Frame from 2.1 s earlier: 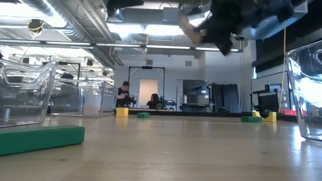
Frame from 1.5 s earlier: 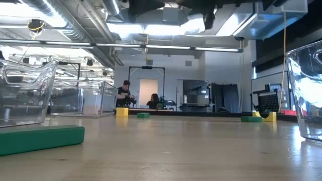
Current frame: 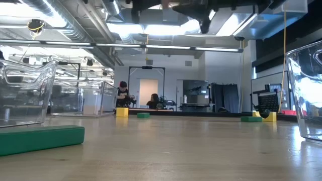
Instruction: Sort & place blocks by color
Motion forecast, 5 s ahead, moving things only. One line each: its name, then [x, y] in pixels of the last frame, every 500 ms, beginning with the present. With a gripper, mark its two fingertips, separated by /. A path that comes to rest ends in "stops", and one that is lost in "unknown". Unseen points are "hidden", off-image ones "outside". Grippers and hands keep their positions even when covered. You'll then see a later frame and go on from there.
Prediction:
natural wood block: [165, 3] hidden hidden hidden [93, 61] [87, 86] [84, 107] [87, 112] stops
robot's left gripper: outside outside outside [126, 2]/outside [92, 72]/[95, 70] [90, 99]/[92, 97] [89, 109]/[90, 108] [91, 106]/[92, 104] [108, 70]/[111, 68] outside outside
robot's right gripper: outside/[175, 10] outside/[211, 19] outside outside outside outside stops

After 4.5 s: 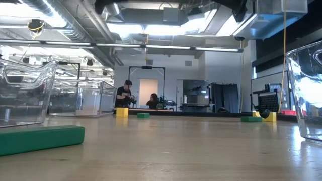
flat green block: [251, 119] [251, 119] [251, 119] [251, 119] [251, 119] [251, 119] [252, 119] [254, 120] [255, 120] [260, 120] [244, 84]
robot's right gripper: outside outside outside outside [231, 70]/[247, 78] [235, 105]/[254, 109] [241, 116]/[262, 118] [246, 120]/[264, 119] [243, 118]/[265, 120] [249, 118]/[265, 121] [257, 119]/[265, 119]

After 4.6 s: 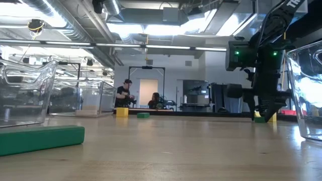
flat green block: [261, 120] [238, 72] [216, 24] [207, 4] [209, 3] [210, 3] [210, 3] [211, 3] hidden hidden hidden
robot's right gripper: [252, 119]/[264, 121] [256, 114]/[263, 114] [211, 30]/[212, 36] outside/[207, 7] outside/[207, 5] outside/[207, 6] outside/[207, 6] outside/[207, 4] outside outside outside

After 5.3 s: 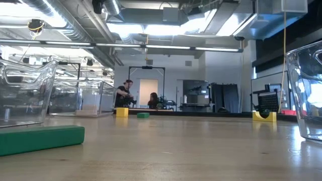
robot's left gripper: outside outside outside outside outside outside outside outside [103, 18]/outside [57, 53]/[71, 32] [61, 107]/[76, 100]
robot's right gripper: outside outside outside outside [226, 6]/[226, 32] outside outside outside outside outside outside/[216, 3]

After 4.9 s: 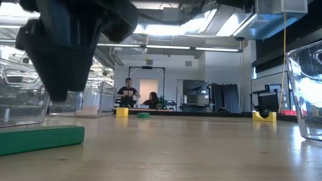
long green block: [39, 140] [39, 140] [38, 140] [32, 139] [30, 138] [29, 137] [97, 73] [149, 21] [163, 6] [166, 2] [167, 0]
robot's left gripper: [62, 101]/[78, 93] [67, 108]/[82, 102] [60, 118]/[72, 115] [58, 128]/[73, 125] [41, 152]/[54, 156] [47, 148]/[49, 150] [129, 68]/[133, 64] [160, 20]/[161, 15] outside outside outside
robot's right gripper: outside/[216, 2] outside/[216, 5] outside/[216, 5] outside/[217, 6] outside/[217, 8] outside/[217, 9] [216, 4]/[218, 16] outside/[217, 15] outside/[203, 18] outside/[184, 17] outside/[181, 7]

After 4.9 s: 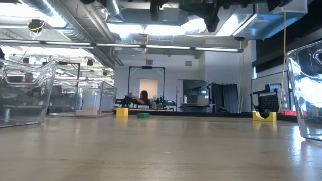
robot's left gripper: outside outside outside outside outside [151, 1]/outside [151, 4]/outside [151, 4]/outside [151, 4]/outside outside outside
robot's right gripper: outside/[181, 8] outside/[182, 2] outside/[206, 7] outside/[211, 1] outside outside outside outside outside outside/[237, 16] outside

